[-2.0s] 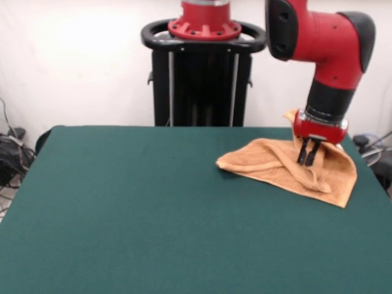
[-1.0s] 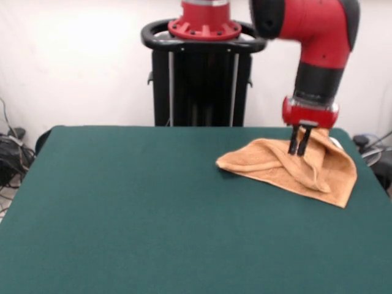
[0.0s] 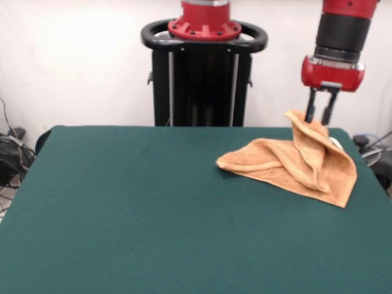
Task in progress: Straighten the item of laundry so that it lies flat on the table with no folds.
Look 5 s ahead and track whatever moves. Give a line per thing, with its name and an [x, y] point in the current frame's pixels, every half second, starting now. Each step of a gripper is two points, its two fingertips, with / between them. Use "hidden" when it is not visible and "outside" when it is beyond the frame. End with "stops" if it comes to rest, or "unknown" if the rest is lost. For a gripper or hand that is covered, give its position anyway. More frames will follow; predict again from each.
orange towel: [298, 164] [298, 164] [298, 164] [298, 164] [298, 164] [298, 164] [299, 163] [301, 161] [303, 160] [306, 159] [308, 159]
gripper: [320, 123]/[315, 122] [337, 136]/[318, 133] [343, 163]/[324, 160] [325, 171]/[306, 166] [318, 179]/[298, 173] [312, 196]/[293, 190] [318, 191]/[299, 185] [339, 182]/[319, 177] [339, 180]/[320, 176] [341, 175]/[322, 172] [331, 171]/[331, 171]

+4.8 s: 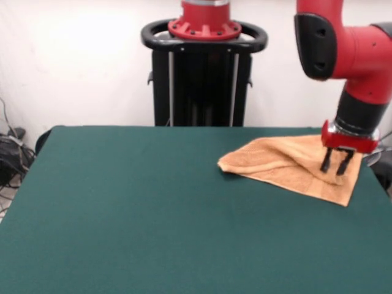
orange towel: [307, 159] [309, 159] [311, 157] [310, 156] [309, 145] [288, 148] [283, 145] [286, 143] [286, 145] stops
gripper: [337, 173]/[327, 172] [332, 168]/[332, 168] [332, 160]/[332, 160] [323, 140]/[323, 140] [262, 103]/[262, 103] [234, 82]/[234, 82] [262, 82]/[262, 82] [274, 91]/[274, 91] [274, 97]/[261, 96] [272, 98]/[258, 96] [276, 97]/[261, 94]

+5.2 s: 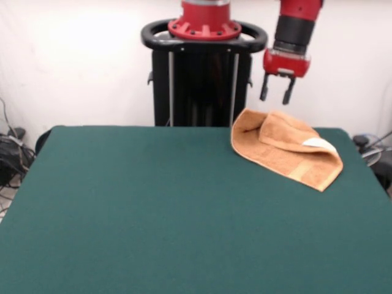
orange towel: [286, 148] [286, 148] [286, 148] [286, 148] [286, 148] [286, 148] [286, 148] [286, 148] [287, 148] [281, 143] [248, 130]
gripper: [280, 101]/[265, 98] [282, 117]/[267, 114] [282, 126]/[266, 123] [293, 138]/[277, 134] [301, 144]/[284, 139] [318, 160]/[300, 155] [334, 180]/[316, 175] [330, 189]/[312, 184] [330, 189]/[314, 185] [316, 180]/[316, 180] [252, 145]/[252, 145]

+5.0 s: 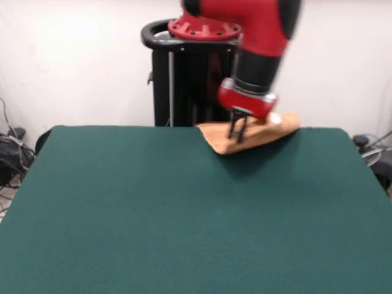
orange towel: [248, 130] [241, 137] [242, 140] [230, 146] [216, 154] [208, 162] [195, 173] [193, 175] stops
gripper: [248, 143]/[248, 143] [193, 147]/[193, 147] [198, 157]/[198, 157] [185, 173]/[185, 173] [164, 188]/[164, 188] [155, 208]/[155, 208] [142, 223]/[142, 223] [140, 214]/[118, 217] [175, 163]/[153, 166] [232, 157]/[213, 161] [237, 166]/[219, 169]

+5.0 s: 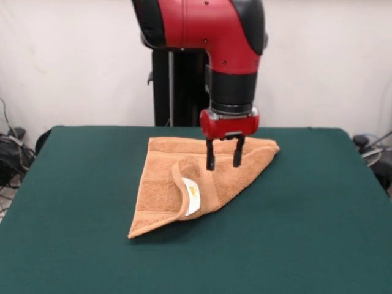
orange towel: [192, 177] [192, 177] [192, 177] [192, 177] [192, 177] [192, 177] [193, 176] [194, 175] [194, 179] [202, 184] [211, 185]
gripper: [231, 161]/[213, 163] [212, 144]/[196, 146] [206, 153]/[190, 154] [201, 154]/[185, 154] [195, 154]/[178, 154] [196, 157]/[179, 156] [201, 159]/[185, 159] [193, 161]/[191, 161] [201, 161]/[201, 161] [245, 157]/[245, 157] [285, 189]/[285, 189]

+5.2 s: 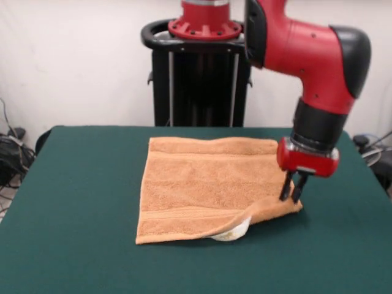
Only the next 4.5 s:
orange towel: [215, 186] [216, 190] [216, 190] [216, 190] [216, 190] [216, 190] [217, 190] [218, 191] stops
gripper: [287, 197]/[287, 197] [295, 230]/[277, 225] [308, 218]/[287, 213] [307, 204]/[284, 199] [294, 198]/[271, 193] [265, 192]/[244, 188] [259, 203]/[240, 200] [272, 211]/[254, 209] [282, 212]/[263, 210] [315, 216]/[295, 213]

